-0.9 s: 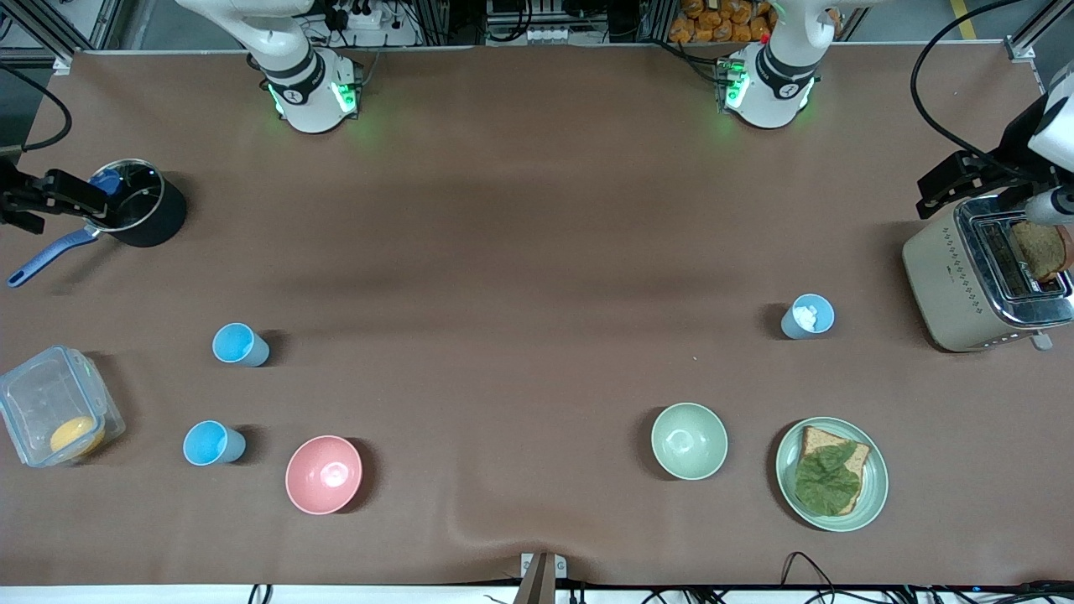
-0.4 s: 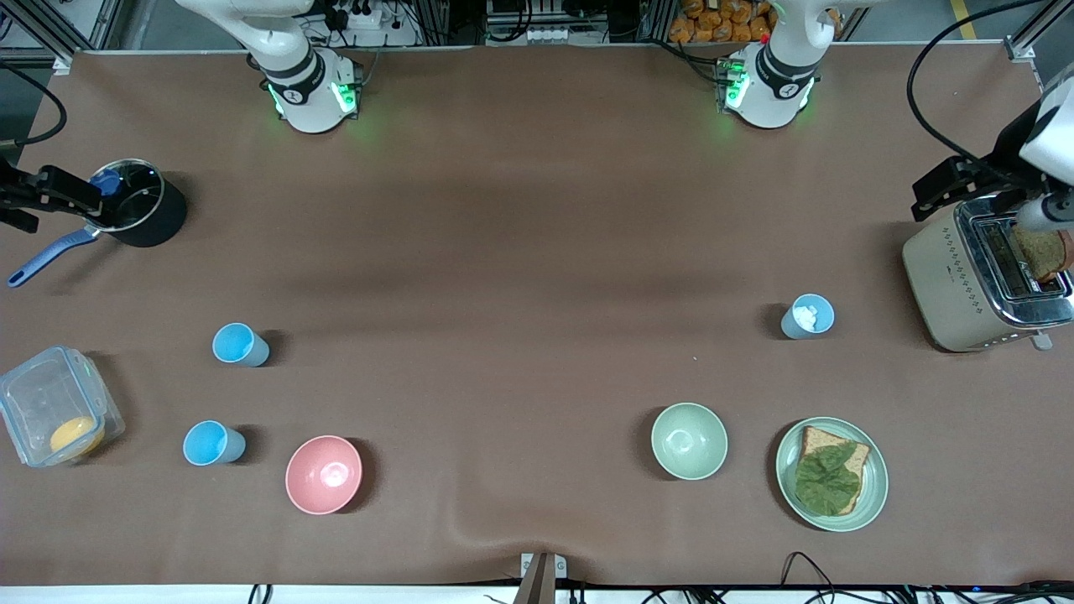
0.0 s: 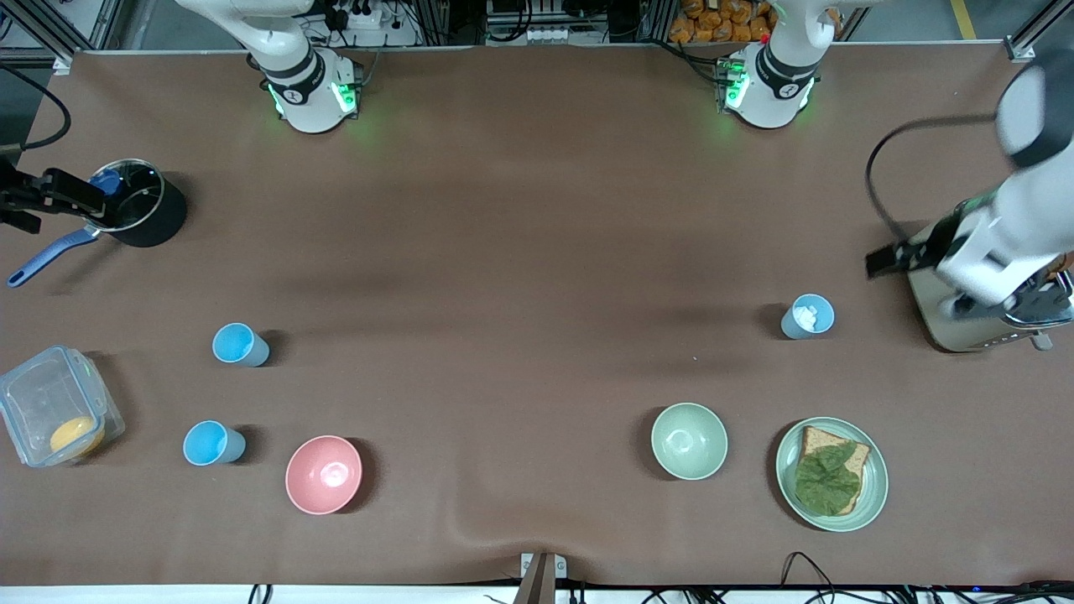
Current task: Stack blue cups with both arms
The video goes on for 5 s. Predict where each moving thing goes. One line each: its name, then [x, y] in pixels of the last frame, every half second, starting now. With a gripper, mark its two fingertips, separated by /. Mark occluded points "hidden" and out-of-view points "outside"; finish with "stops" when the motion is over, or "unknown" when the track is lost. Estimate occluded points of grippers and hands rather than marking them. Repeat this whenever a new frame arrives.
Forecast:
blue cup with white contents: [807, 317] [807, 317] [807, 317] [805, 317] [765, 317] [707, 311] [607, 289] [529, 271] stops
empty blue cup: [240, 346] [240, 346] [240, 346] [240, 346] [240, 346] [240, 346] [240, 346] [243, 343] [255, 334] [282, 330] [373, 315]
robot's left gripper: [871, 273]/[933, 267] [830, 311]/[880, 305] [813, 323]/[858, 316] [809, 325]/[837, 320] [804, 327]/[806, 327] [722, 312]/[724, 312] [612, 280]/[613, 280] [538, 266]/[539, 266] [520, 282]/[547, 273] [581, 288]/[630, 267] [748, 291]/[809, 277]
robot's right gripper: [43, 227]/[111, 222] [75, 244]/[136, 241] [125, 279]/[178, 278] [175, 309]/[222, 308] [186, 321]/[232, 321] [190, 332]/[235, 332] [194, 337]/[238, 337] [217, 338]/[233, 337] [231, 335]/[233, 335] [259, 329]/[262, 329] [354, 317]/[357, 318]

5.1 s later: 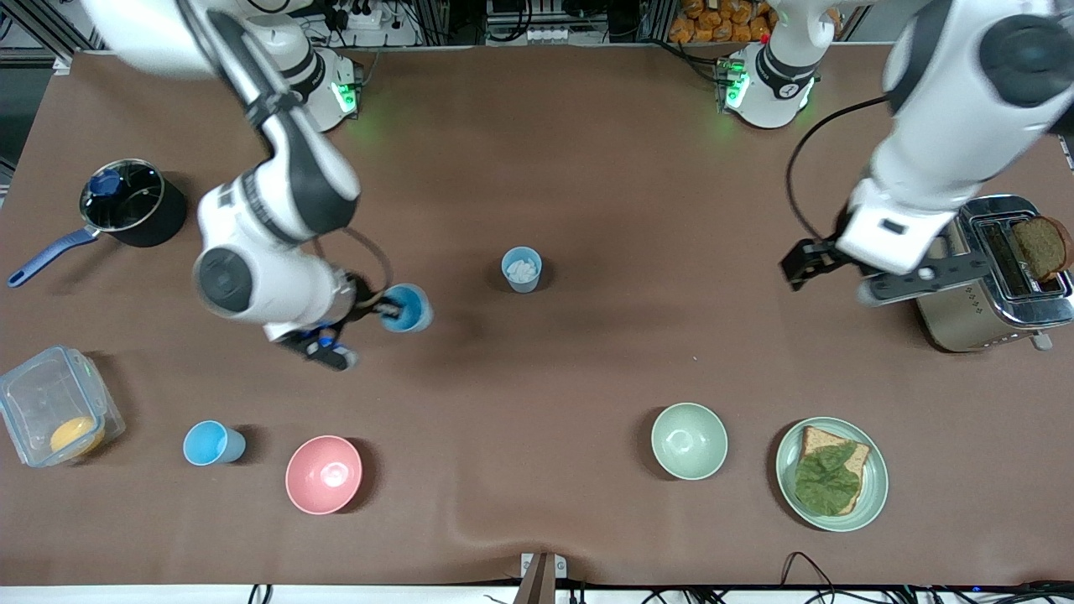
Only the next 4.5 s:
empty blue cup: [404, 309] [489, 255] [514, 253] [524, 250] [524, 260] stops
robot's left gripper: [791, 286]/[853, 271] [869, 256]/[937, 249] [879, 250]/[949, 244] [896, 251]/[965, 242] [895, 246]/[964, 238] [904, 246]/[972, 237] [909, 246]/[979, 237] [910, 247]/[979, 238] [913, 237]/[982, 228] [917, 231]/[988, 226]
robot's right gripper: [388, 304]/[390, 305] [474, 247]/[477, 248] [496, 243]/[498, 245] [509, 240]/[511, 241] [512, 241]/[514, 243] [499, 239]/[525, 257] [427, 245]/[473, 265] [326, 252]/[380, 259] [193, 268]/[250, 261] [111, 252]/[176, 246]

